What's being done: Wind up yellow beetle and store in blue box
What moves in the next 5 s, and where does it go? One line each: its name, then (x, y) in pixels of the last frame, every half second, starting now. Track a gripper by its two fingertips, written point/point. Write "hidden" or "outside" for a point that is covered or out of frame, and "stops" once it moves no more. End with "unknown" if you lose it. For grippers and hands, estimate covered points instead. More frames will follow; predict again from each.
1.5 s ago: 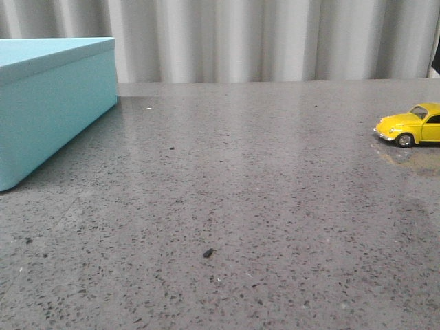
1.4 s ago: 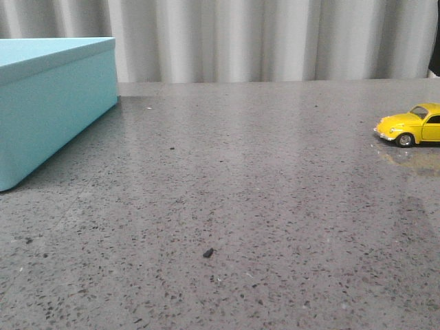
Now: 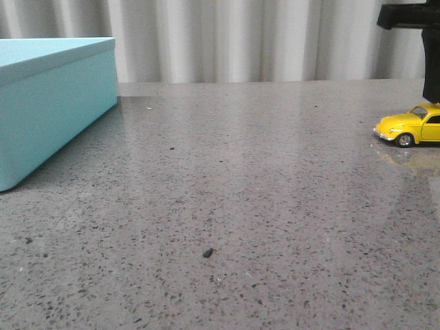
yellow toy beetle car: (425, 126) (422, 126) (437, 126) hidden hidden hidden hidden (140, 125) (137, 125) (133, 126) (131, 126)

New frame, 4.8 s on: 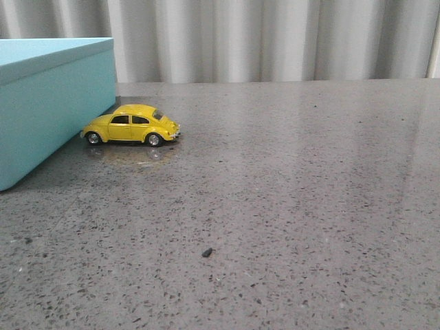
yellow toy beetle car: (131, 126) (131, 126) (131, 126) (131, 126) (131, 126) (131, 126) (131, 126) (130, 125) (128, 124) (134, 87) (124, 28)
robot's left gripper: outside outside outside/(123, 22) (125, 25)/(133, 58) (145, 83)/(146, 112) (153, 125)/(151, 153) (158, 140)/(156, 168) (153, 143)/(152, 168) (151, 145)/(150, 164) (159, 110)/(159, 127) (165, 34)/(169, 48)

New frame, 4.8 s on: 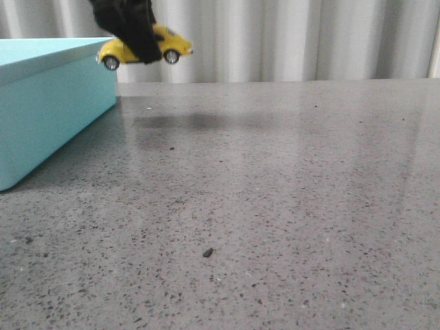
yellow toy beetle car: (144, 47) (95, 0) hidden hidden hidden hidden hidden hidden hidden hidden hidden
robot's left gripper: (167, 65)/(170, 80) outside/(125, 11) outside/(10, 12) (10, 92)/(25, 96) (14, 108)/(38, 113) (19, 25)/(28, 25) outside outside outside stops

